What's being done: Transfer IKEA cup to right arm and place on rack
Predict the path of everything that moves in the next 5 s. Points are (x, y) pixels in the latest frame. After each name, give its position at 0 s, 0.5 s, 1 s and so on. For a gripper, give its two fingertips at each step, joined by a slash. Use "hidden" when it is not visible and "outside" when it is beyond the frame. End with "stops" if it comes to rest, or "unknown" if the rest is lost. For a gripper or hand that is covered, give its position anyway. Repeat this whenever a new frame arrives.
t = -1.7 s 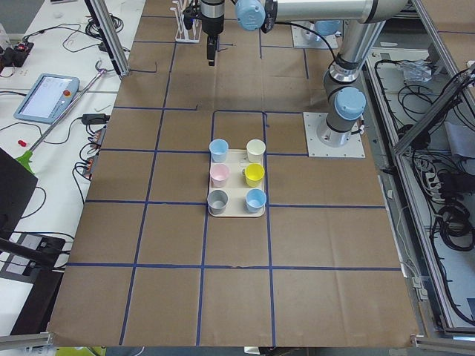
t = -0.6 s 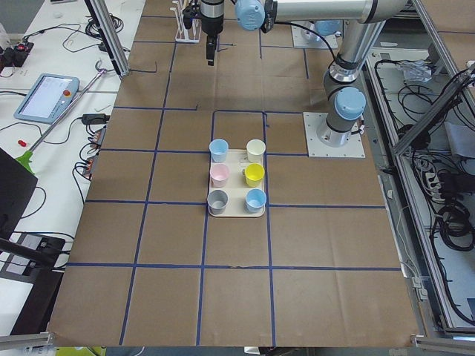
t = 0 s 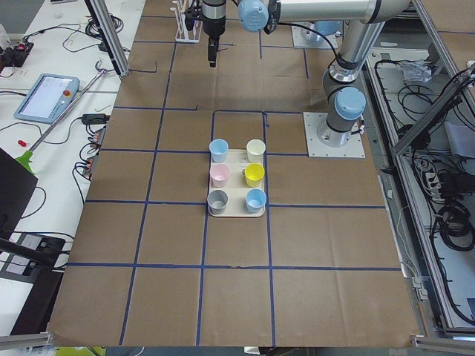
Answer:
light blue cup: (219, 151) (219, 151) (219, 151) (219, 151) (219, 151) (219, 151) (219, 151) (219, 151) (215, 146) (209, 137) (199, 115)
robot's left gripper: (213, 67)/(215, 52) (217, 88)/(219, 72) (219, 112)/(219, 94) (219, 125)/(219, 107) (219, 139)/(221, 122) (220, 148)/(221, 132) (221, 152)/(222, 135) (220, 149)/(220, 140) (218, 143)/(218, 143) (211, 129)/(211, 129) (200, 105)/(200, 105)
robot's right gripper: outside outside outside outside outside outside outside outside outside (223, 0)/outside outside

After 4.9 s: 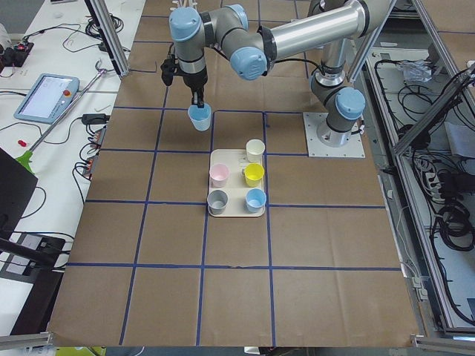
light blue cup: (200, 117) (186, 96) (171, 75) (157, 53) (166, 42) (178, 31) (190, 21) (193, 21) stops
robot's left gripper: (202, 107)/(202, 107) (184, 85)/(184, 84) (162, 63)/(162, 62) (164, 44)/(164, 44) (182, 39)/(182, 38) (191, 27)/(192, 26) (199, 19)/(200, 19) (204, 19)/(204, 19) stops
robot's right gripper: outside outside/(216, 2) outside/(217, 2) outside outside/(220, 3) outside/(222, 12) outside/(217, 17) (200, 1)/(211, 18) (195, 5)/(207, 21) (192, 9)/(204, 24) (190, 10)/(202, 25)

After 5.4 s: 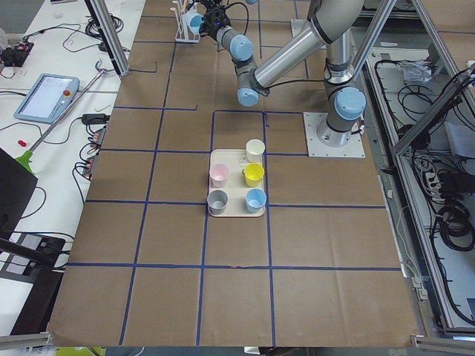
light blue cup: (194, 22) (194, 22) (194, 22) (193, 22) (193, 22) (192, 22) (186, 12) (183, 7) hidden hidden hidden
robot's left gripper: (204, 19)/(204, 19) (203, 20)/(203, 20) (203, 20)/(203, 19) (202, 20)/(203, 19) (199, 20)/(205, 16) (195, 24)/(208, 15) (188, 34)/(204, 22) (168, 47)/(183, 31) (150, 55)/(158, 36) (173, 58)/(174, 38) (203, 66)/(202, 49)
robot's right gripper: (189, 11)/(202, 26) (189, 12)/(202, 27) (190, 14)/(200, 27) (190, 15)/(199, 26) (190, 14)/(199, 25) (189, 13)/(198, 25) (182, 2)/(190, 14) outside/(184, 3) outside outside outside

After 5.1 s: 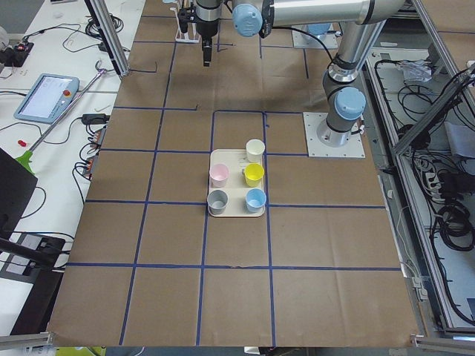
cream cup: (255, 151) (255, 151) (255, 151) (255, 151) (255, 151) (255, 151) (255, 151) (255, 151) (255, 152) (248, 149) (223, 134)
robot's left gripper: (207, 66)/(206, 50) (214, 71)/(214, 56) (230, 97)/(230, 79) (252, 119)/(251, 101) (254, 130)/(253, 112) (249, 144)/(248, 126) (253, 149)/(252, 131) (259, 151)/(258, 134) (258, 149)/(257, 139) (251, 145)/(251, 144) (234, 138)/(234, 137)
robot's right gripper: outside outside (171, 1)/outside (172, 1)/outside outside outside outside outside outside outside outside/(208, 2)

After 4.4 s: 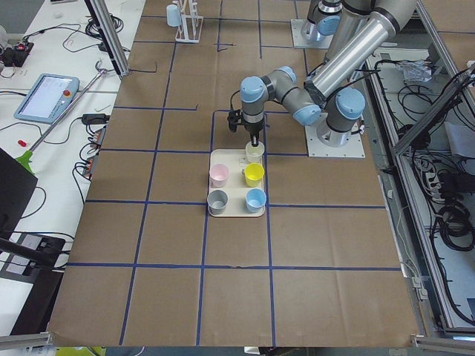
cream cup: (255, 152) (229, 137) (203, 122) (181, 106) (178, 81) (175, 56) (172, 33) (185, 29) (198, 25) stops
robot's left gripper: (253, 145)/(253, 144) (238, 141)/(238, 141) (214, 123)/(214, 122) (181, 96)/(181, 95) (162, 61)/(162, 60) (163, 38)/(164, 38) (184, 31)/(185, 31) (200, 29)/(201, 29) (207, 24)/(208, 24) stops
robot's right gripper: outside outside/(208, 2) outside/(209, 5) outside/(209, 5) outside/(209, 6) outside/(209, 6) outside/(209, 7) outside/(208, 12) (202, 1)/(211, 19) (201, 4)/(212, 21) (198, 10)/(208, 27)

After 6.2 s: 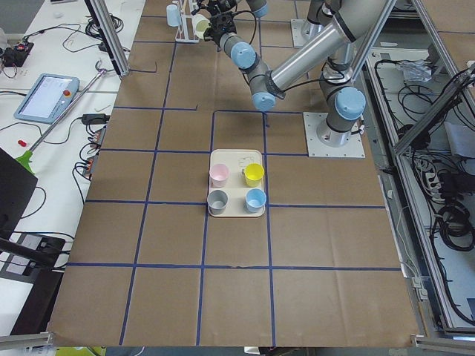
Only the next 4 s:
cream cup: (201, 26) (201, 26) (201, 26) (201, 25) (201, 25) (196, 18) (192, 13) hidden hidden
robot's left gripper: (211, 25)/(211, 25) (211, 25)/(211, 25) (211, 25)/(211, 25) (205, 28)/(216, 23) (199, 34)/(217, 24) (188, 48)/(205, 35) (166, 59)/(177, 40) (168, 76)/(172, 58) (192, 73)/(193, 57)
robot's right gripper: (194, 16)/(205, 33) (194, 17)/(204, 33) (194, 19)/(202, 32) (194, 19)/(202, 32) (194, 19)/(202, 31) (190, 15)/(198, 27) (182, 1)/(189, 12) outside outside

